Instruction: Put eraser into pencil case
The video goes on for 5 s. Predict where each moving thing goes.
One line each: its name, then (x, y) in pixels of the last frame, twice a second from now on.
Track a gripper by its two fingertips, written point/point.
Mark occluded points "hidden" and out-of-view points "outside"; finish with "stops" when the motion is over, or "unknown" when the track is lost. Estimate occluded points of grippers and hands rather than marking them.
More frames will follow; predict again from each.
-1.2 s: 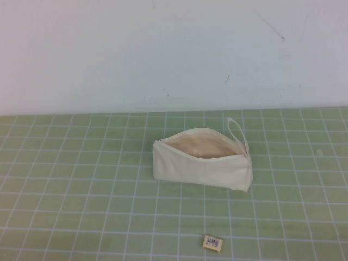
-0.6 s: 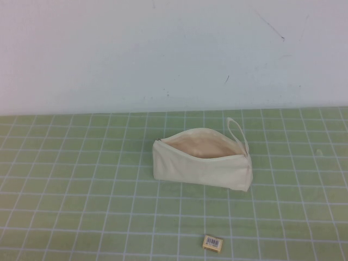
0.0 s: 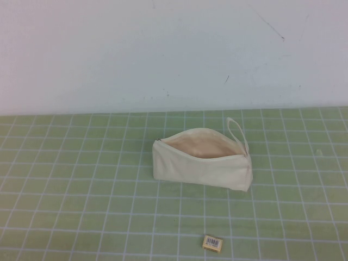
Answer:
robot's right gripper: outside outside outside outside (322, 227)/(322, 227) (235, 232)/(238, 222) (215, 248)/(221, 230) (210, 253)/(215, 240) (219, 242)/(224, 231) (198, 135)/(204, 125) (206, 138)/(217, 126)

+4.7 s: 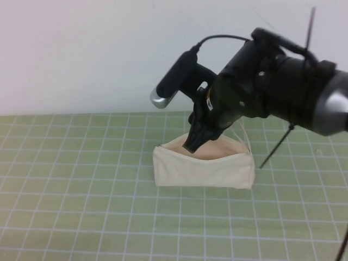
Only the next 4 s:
robot's right gripper: (201, 126)/(208, 117) (201, 132)/(217, 117) (239, 93)/(239, 92) (343, 180)/(343, 180) outside outside outside outside outside

